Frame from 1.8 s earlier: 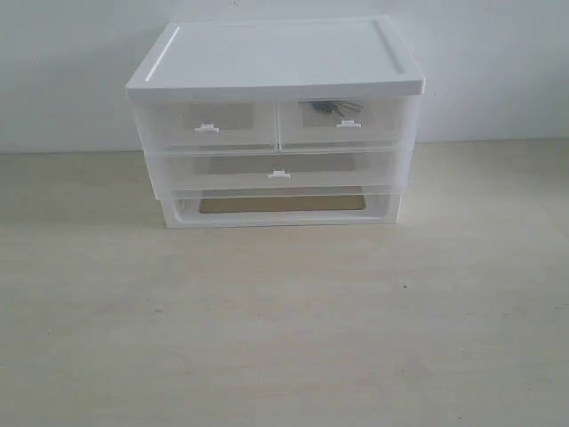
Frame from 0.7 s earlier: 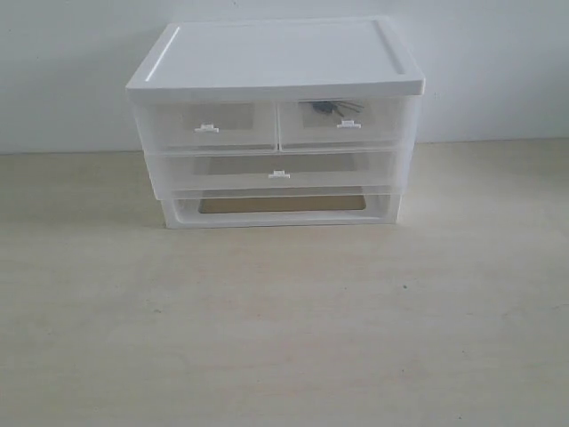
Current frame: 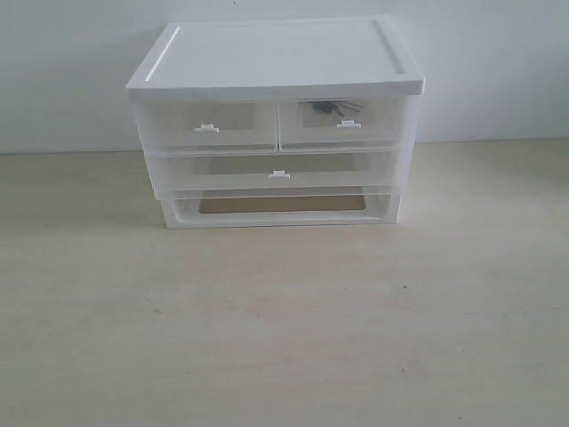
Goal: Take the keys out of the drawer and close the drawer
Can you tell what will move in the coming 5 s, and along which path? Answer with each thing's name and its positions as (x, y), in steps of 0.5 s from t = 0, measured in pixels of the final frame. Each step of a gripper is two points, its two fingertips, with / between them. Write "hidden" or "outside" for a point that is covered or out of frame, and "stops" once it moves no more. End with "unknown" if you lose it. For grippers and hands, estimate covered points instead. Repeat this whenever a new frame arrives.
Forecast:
bunch of keys with blue fob: (334, 109) (334, 109) (334, 109) hidden hidden hidden hidden hidden hidden hidden (343, 118)
small clear plastic drawer: (343, 117) (343, 117) (343, 117) (343, 117) (343, 117) (343, 120) (342, 121) (330, 129) (346, 128) (361, 127) (363, 127)
white plastic drawer cabinet: (277, 122) (277, 122) (277, 122) (277, 122) (277, 122) (277, 122) (276, 122) (267, 125) (279, 123) (290, 121) (290, 121)
robot's left gripper: outside (141, 122)/(144, 125) (158, 124)/(161, 126) (160, 130)/(162, 132) (160, 130)/(162, 132) (159, 125)/(162, 127) (159, 124)/(161, 126) (192, 123)/(195, 125) (235, 114)/(237, 115) (238, 118)/(240, 119) (239, 122)/(241, 124)
robot's right gripper: outside (506, 54)/(506, 53) (356, 118)/(375, 106) (341, 135)/(351, 109) (349, 127)/(349, 124) (344, 140)/(344, 138) (344, 160)/(344, 159) (316, 183)/(316, 181) (309, 225)/(309, 224) (317, 127)/(321, 115) (363, 135)/(380, 92)

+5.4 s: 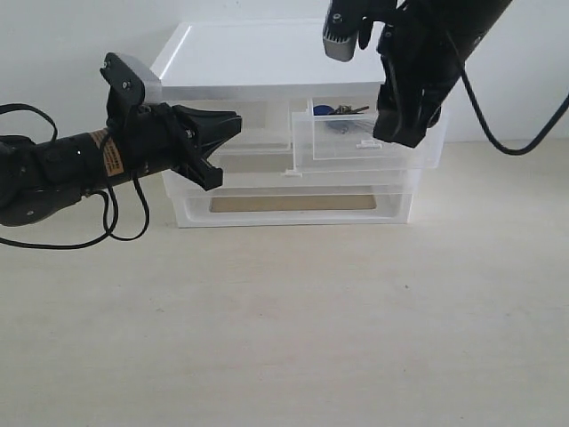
bunch of keys with blue fob: (343, 118) (343, 118) (345, 131) (349, 145) (353, 154) (353, 157) (354, 158) (354, 159) (356, 161) (360, 163) (365, 163)
small clear plastic drawer: (363, 127) (363, 129) (368, 142) (374, 155) (379, 165) (378, 166) stops
robot's right gripper: (381, 133)/(389, 94) (377, 149)/(380, 111) (382, 147)/(382, 144) (391, 172)/(390, 169) (400, 186)/(399, 184) (394, 204)/(393, 168) (358, 88)/(378, 60) (341, 138)/(362, 110) (333, 152)/(353, 125) (343, 156)/(353, 142) (354, 134)/(363, 118)

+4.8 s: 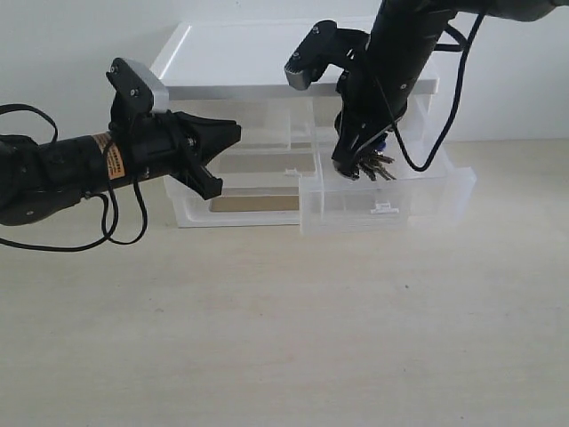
bunch of keys with blue fob: (365, 163) (364, 165) (363, 170) (364, 171) (371, 168) (373, 170) (373, 173) (373, 178) (388, 133) (358, 86) (278, 174)
robot's right gripper: (348, 156)/(356, 141) (365, 82)/(365, 81) (349, 143)/(370, 115) (348, 173)/(368, 145) (367, 145)/(367, 145) (343, 150)/(356, 129) (356, 193)/(371, 158) (372, 184)/(375, 177) (379, 131)/(381, 123) (344, 85)/(347, 76) (265, 172)/(268, 162)

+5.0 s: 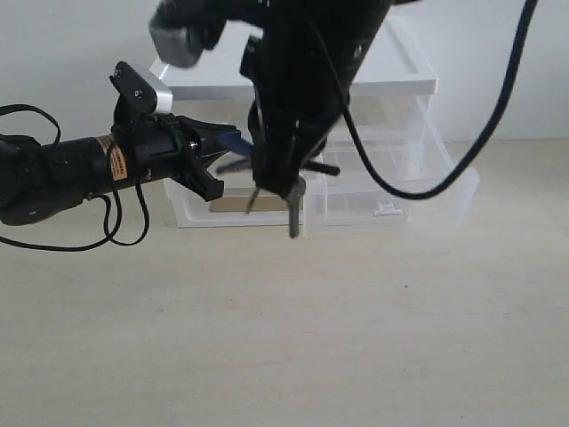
bunch of keys with blue fob: (278, 174) (302, 310) (290, 355) (288, 364) stops
small clear plastic drawer: (384, 173) (384, 173) (383, 173) (382, 173) (382, 173) (379, 170) (365, 152) (358, 143) (361, 148) stops
robot's right gripper: (265, 172)/(268, 162) (286, 306)/(289, 296) (267, 305)/(280, 264) (304, 394)/(304, 394) (289, 309)/(289, 308) (389, 222)/(390, 222) (362, 161)/(363, 160) (336, 157)/(336, 157) (421, 157)/(421, 157) (457, 159)/(457, 158) (452, 105)/(453, 105)

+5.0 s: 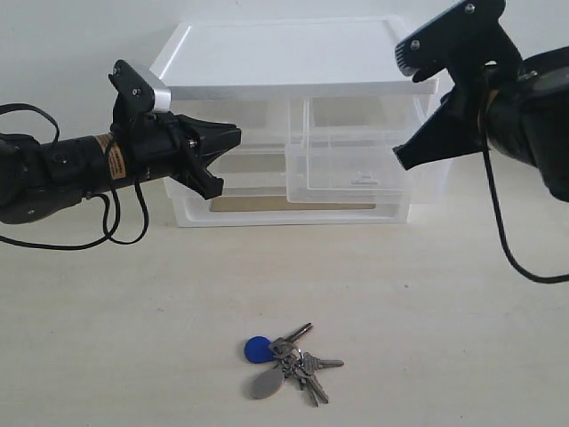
small clear plastic drawer: (363, 151) (362, 150) (360, 146) (369, 144) (372, 144) (359, 124) (356, 117) stops
robot's left gripper: (238, 133)/(240, 135) (238, 133)/(240, 135) (239, 133)/(241, 135) (243, 131)/(244, 132) (243, 129)/(245, 131) (243, 129)/(245, 131) (243, 130)/(245, 131) (242, 131)/(244, 133) (221, 59)/(223, 61) outside outside
robot's right gripper: (452, 105)/(453, 105) (419, 189)/(419, 189) (384, 178)/(384, 178) (443, 154)/(443, 153) (431, 180)/(431, 180) (398, 138)/(398, 138) (392, 125)/(392, 125) (326, 217)/(329, 214) (300, 325)/(326, 294) (288, 343)/(313, 313) (265, 357)/(289, 327)

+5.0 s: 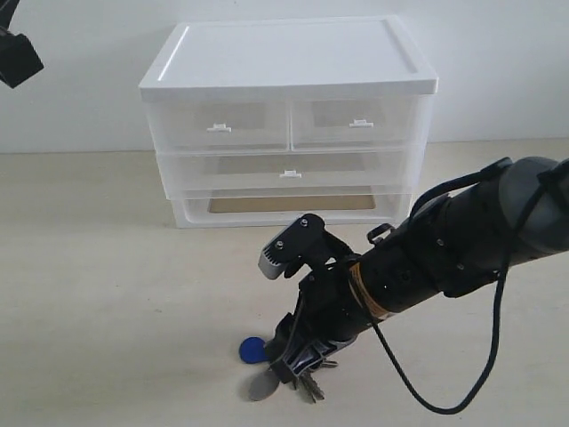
bunch of keys with blue fob: (284, 366) (297, 350) (286, 277) (249, 305) (264, 299) (273, 291) stops
robot's right gripper: (265, 357)/(289, 327) (284, 336)/(292, 325) (282, 257)/(291, 247) (251, 278)/(261, 268) (257, 271)/(268, 261) (246, 228)/(251, 224) (464, 132)/(464, 131) outside outside stops

